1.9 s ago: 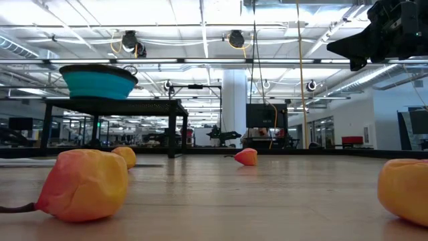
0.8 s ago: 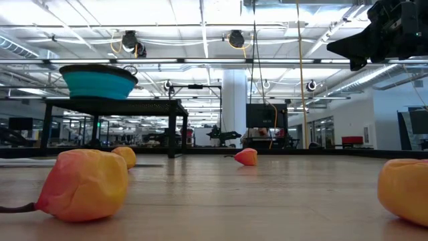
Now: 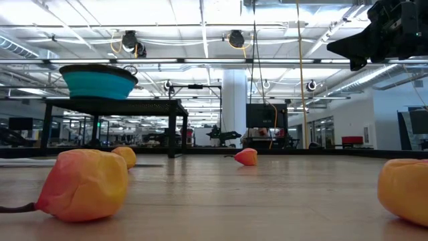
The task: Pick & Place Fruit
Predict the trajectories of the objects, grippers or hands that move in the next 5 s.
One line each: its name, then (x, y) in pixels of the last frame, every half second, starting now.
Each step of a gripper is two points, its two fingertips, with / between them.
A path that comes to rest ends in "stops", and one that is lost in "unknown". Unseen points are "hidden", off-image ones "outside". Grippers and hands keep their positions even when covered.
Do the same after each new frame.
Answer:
red apple: hidden hidden (187, 44) (156, 22) (135, 20) (118, 47) hidden hidden hidden hidden hidden
robot's left gripper: outside outside (185, 59)/(199, 37) (157, 31)/(167, 16) (135, 27)/(145, 18) (115, 52)/(126, 49) (101, 67)/(113, 66) (102, 80)/(114, 80) (105, 84)/(116, 84) (102, 84)/(118, 84) (119, 56)/(134, 50)

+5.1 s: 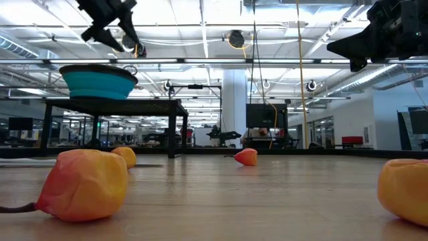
robot's left gripper: (125, 51)/(139, 42) (143, 36)/(152, 24) (151, 16)/(153, 13) (164, 2)/(164, 1) (140, 6)/(140, 6) (118, 15)/(118, 15) (107, 18)/(107, 18) (105, 20)/(105, 19) (104, 18)/(104, 17) (99, 12)/(99, 11) (98, 10)/(97, 9)
robot's right gripper: (328, 48)/(328, 48) (328, 48)/(328, 48) (328, 47)/(328, 47) (328, 46)/(328, 46) (314, 43)/(314, 43) (294, 34)/(294, 34) outside outside outside outside outside

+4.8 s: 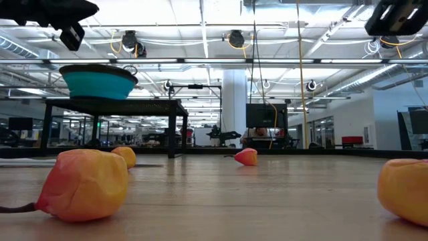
robot's right gripper: outside outside outside outside outside outside outside outside outside (329, 1)/(316, 35) outside

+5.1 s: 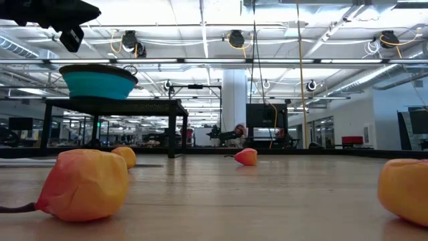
robot's left gripper: (100, 14)/(99, 12) (100, 14)/(99, 12) (100, 12)/(99, 10) outside outside outside outside outside outside outside outside

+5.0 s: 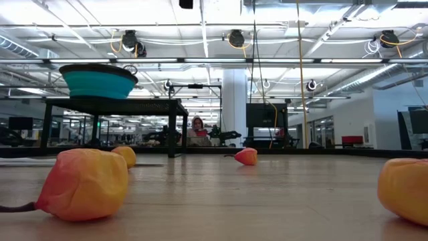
robot's right gripper: outside outside outside outside outside outside outside outside outside outside outside/(259, 1)

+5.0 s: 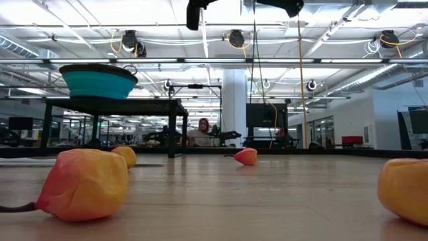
dark red apple: hidden hidden (176, 15) (154, 33) (124, 47) (102, 53) (94, 58) hidden hidden hidden hidden
robot's left gripper: outside outside (189, 15)/outside (158, 45)/(166, 36) (128, 50)/(137, 44) (98, 61)/(111, 59) (86, 67)/(100, 65) (82, 71)/(96, 70) (86, 79)/(100, 78) (86, 79)/(100, 78) (83, 79)/(97, 79)
robot's right gripper: outside/(259, 1) outside/(288, 11) outside outside outside outside outside (344, 3)/(344, 3) (345, 7)/(345, 7) (340, 20)/(340, 20) (338, 26)/(338, 26)

